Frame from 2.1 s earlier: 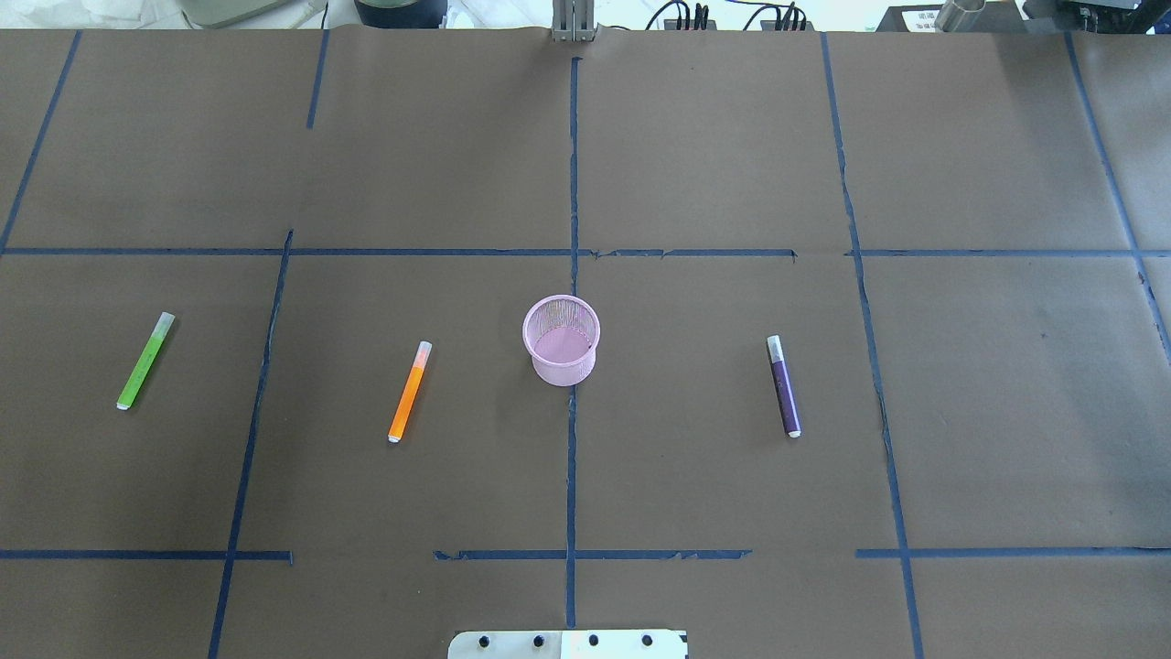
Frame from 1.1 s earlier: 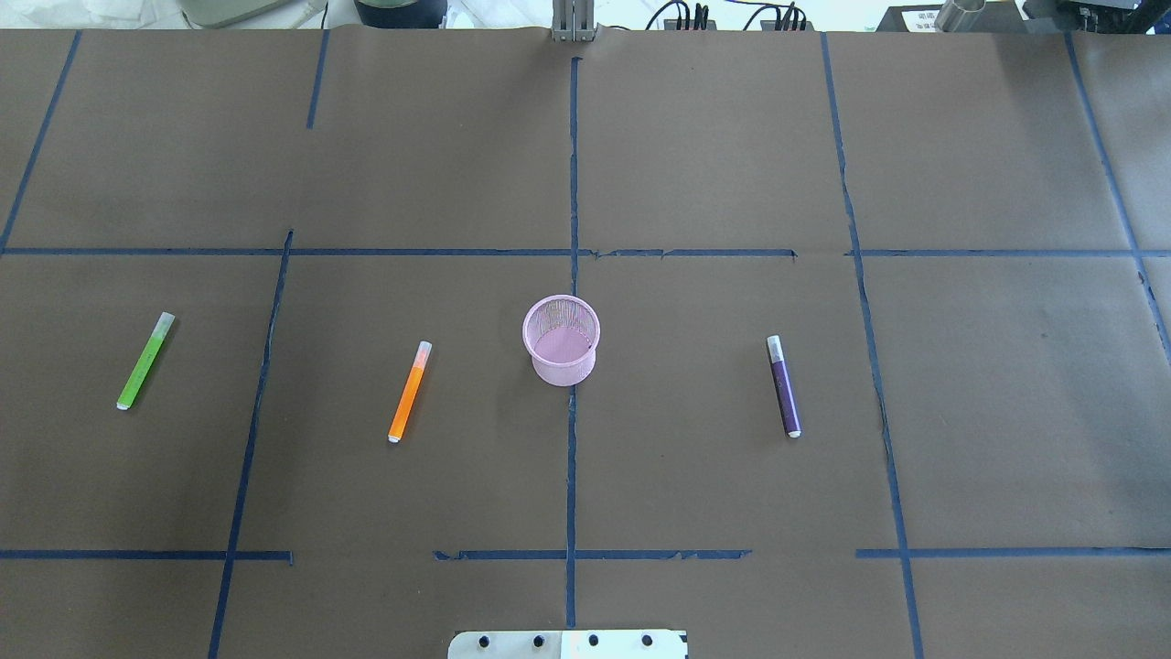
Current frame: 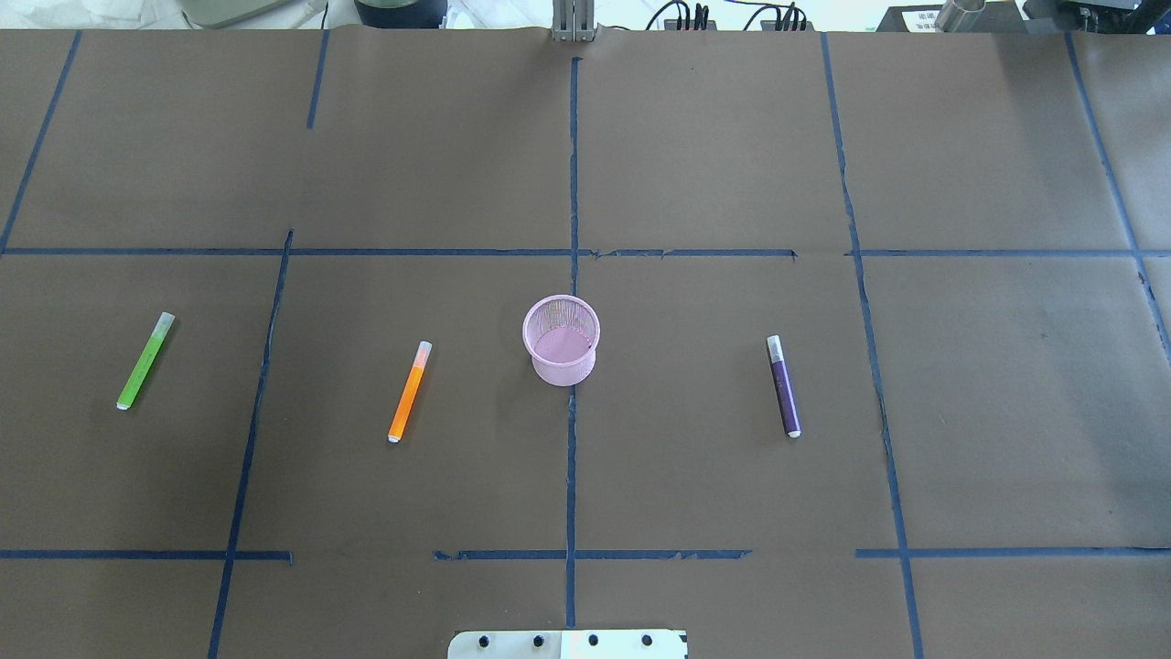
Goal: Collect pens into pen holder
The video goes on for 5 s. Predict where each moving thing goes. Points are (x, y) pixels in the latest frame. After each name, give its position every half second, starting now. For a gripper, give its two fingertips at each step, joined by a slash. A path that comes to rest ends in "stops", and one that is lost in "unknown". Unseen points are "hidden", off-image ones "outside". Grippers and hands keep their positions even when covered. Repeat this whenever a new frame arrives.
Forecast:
green highlighter pen: (146, 361) (146, 361) (146, 361) (146, 361) (159, 350) (175, 337) (190, 325) (259, 309) (436, 285) (522, 293) (558, 297)
robot's left gripper: outside/(29, 336) (86, 335)/(139, 356) (99, 342)/(149, 362) (117, 335)/(161, 352) (131, 340)/(166, 355) (142, 345)/(164, 354) (170, 332)/(180, 336) (282, 267)/(292, 272) (433, 269)/(445, 274) (534, 275)/(547, 278) (566, 264)/(580, 267)

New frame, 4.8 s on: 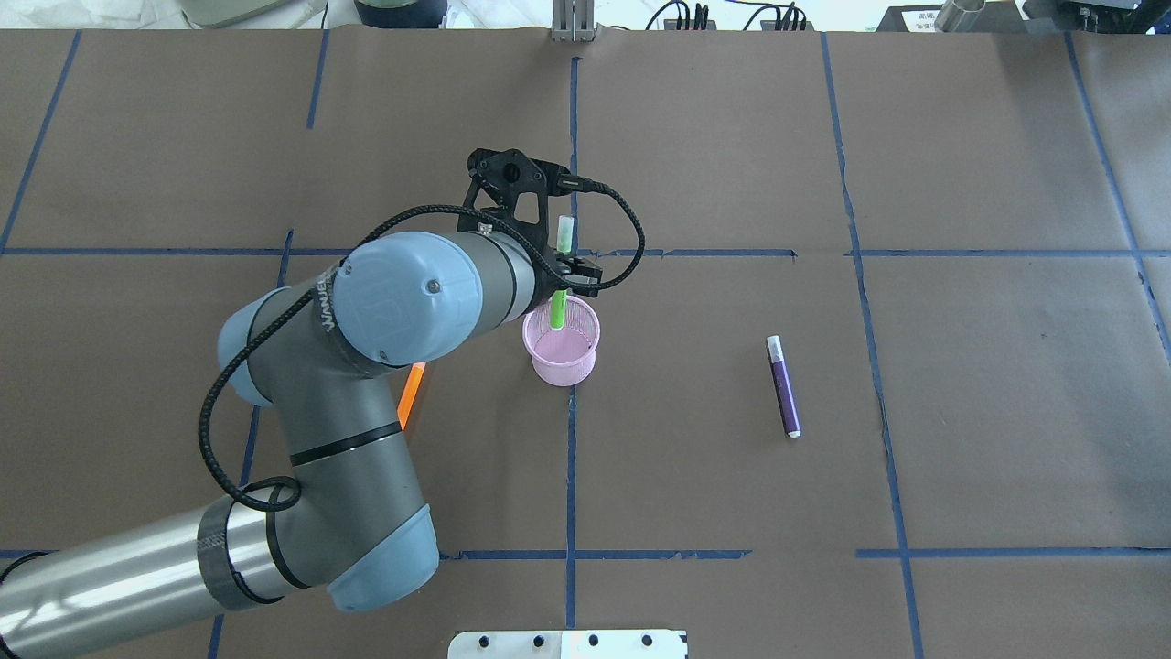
green highlighter pen: (562, 273) (555, 321) stops
robot's left gripper: (558, 260)/(572, 264) (549, 271)/(582, 280) (482, 270)/(554, 291) (336, 240)/(402, 270) (252, 220)/(316, 253) stops
robot's right gripper: outside outside outside outside outside outside outside outside outside (1024, 237)/(1033, 234) (827, 201)/(837, 200)

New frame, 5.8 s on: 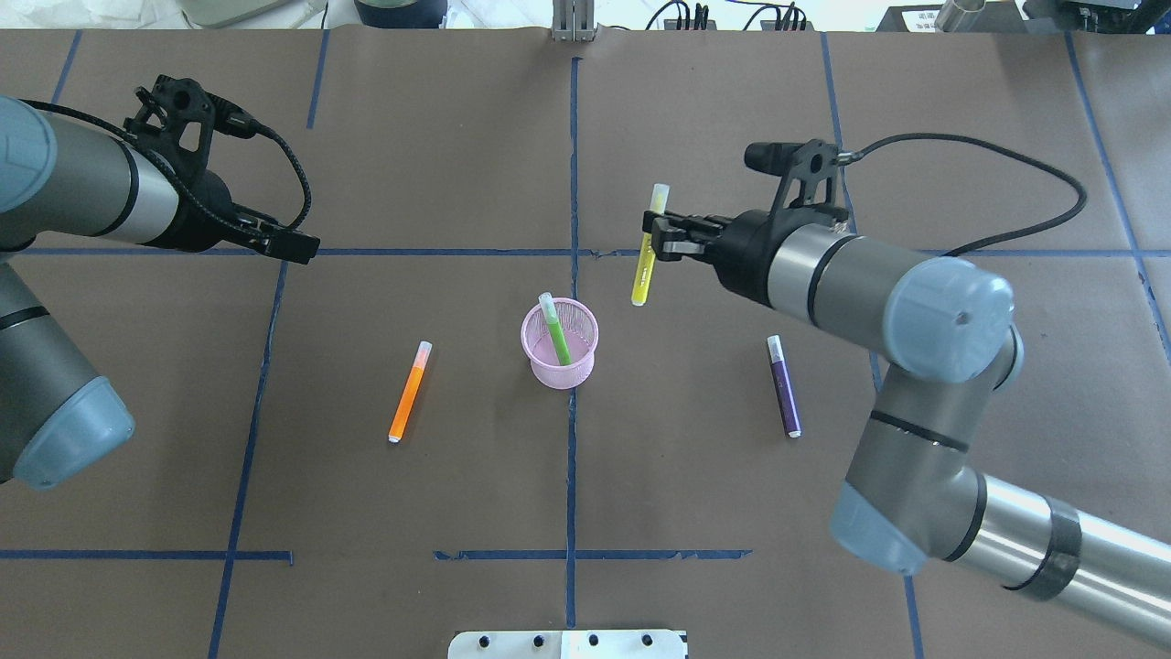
yellow highlighter pen: (650, 243) (608, 283) (566, 323) (556, 331) stops
orange highlighter pen: (410, 392) (410, 392) (410, 392) (410, 392) (410, 392) (410, 392) (419, 373) (432, 346) (444, 320) (484, 301) (545, 288)
robot's left gripper: (248, 218)/(315, 248) (244, 219)/(311, 249) (246, 233)/(314, 259) (314, 299)/(376, 319) (365, 346)/(426, 364) (382, 369)/(435, 385) (400, 378)/(422, 384) (420, 362)/(431, 366) (463, 268)/(476, 271) (525, 227)/(539, 228) (548, 260)/(561, 262)
robot's right gripper: (603, 237)/(616, 236) (568, 262)/(582, 261) (550, 272)/(602, 267) (554, 268)/(628, 260) (627, 254)/(698, 248) (665, 247)/(737, 242) (666, 247)/(738, 242) (671, 244)/(743, 239) (713, 236)/(785, 234) (740, 229)/(809, 230) (742, 232)/(811, 233)

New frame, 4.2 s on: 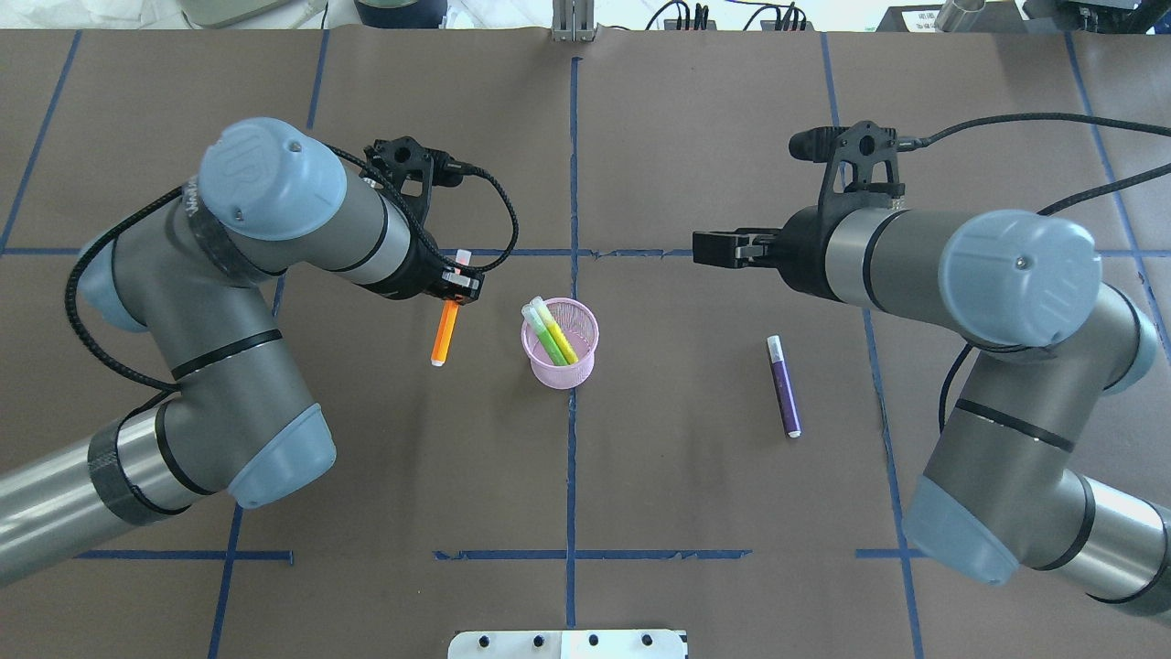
orange highlighter pen: (450, 308) (511, 295) (559, 292) (563, 321) stops
robot's left gripper: (491, 235)/(505, 237) (537, 240)/(551, 241) (554, 271)/(568, 272) (538, 269)/(583, 274) (495, 234)/(553, 244) (406, 219)/(465, 232) (389, 222)/(448, 234) (384, 222)/(443, 231) stops
robot's right gripper: (732, 231)/(801, 232) (741, 230)/(810, 231) (742, 233)/(811, 234) (742, 235)/(810, 236) (737, 272)/(804, 272) (738, 341)/(808, 334) (744, 376)/(810, 365) (756, 391)/(800, 383) (757, 394)/(799, 385) (768, 388)/(798, 381) (776, 386)/(791, 383)

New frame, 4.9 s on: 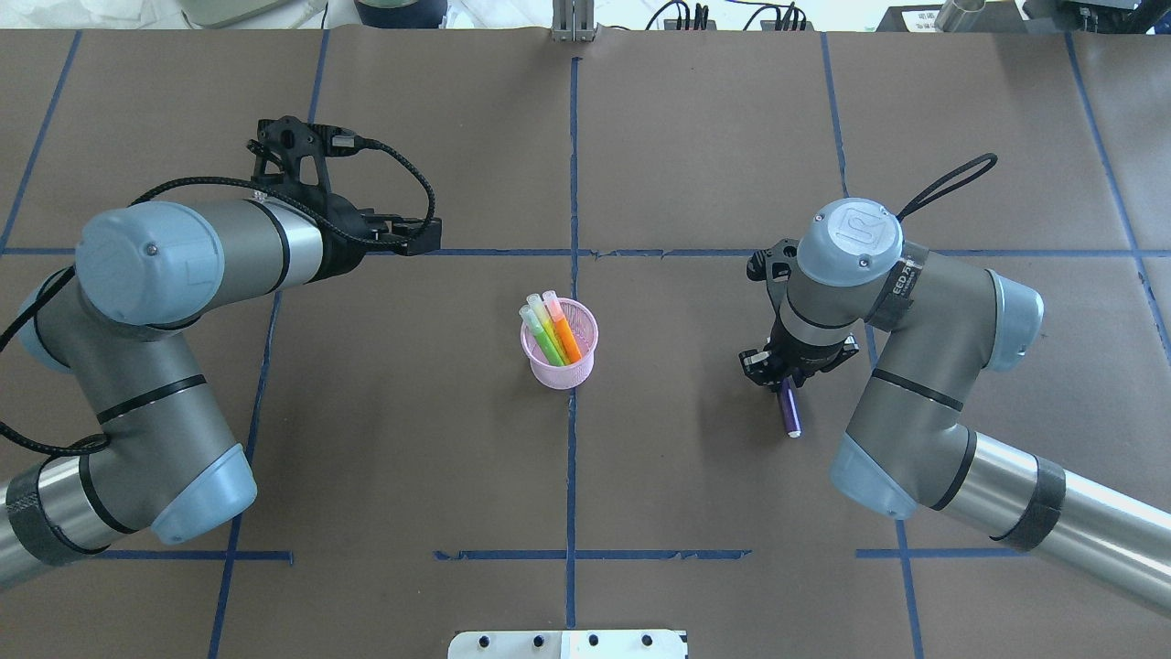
purple highlighter pen: (783, 386) (719, 345) (655, 304) (595, 269) (585, 280) (568, 313) (558, 331) stops
robot's left gripper: (377, 218)/(439, 228) (377, 218)/(439, 228) (378, 217)/(441, 227) (377, 217)/(441, 227) (376, 219)/(440, 229) (375, 221)/(439, 232) (344, 237)/(406, 254) (238, 267)/(300, 298) (65, 226)/(129, 257) outside outside
robot's right gripper: (773, 387)/(794, 383) (764, 371)/(775, 368) (688, 302)/(701, 301) (588, 269)/(603, 270) (578, 273)/(592, 275) (573, 289)/(594, 291) (557, 302)/(629, 302) (671, 298)/(738, 296) (869, 260)/(933, 252) (1126, 224)/outside outside

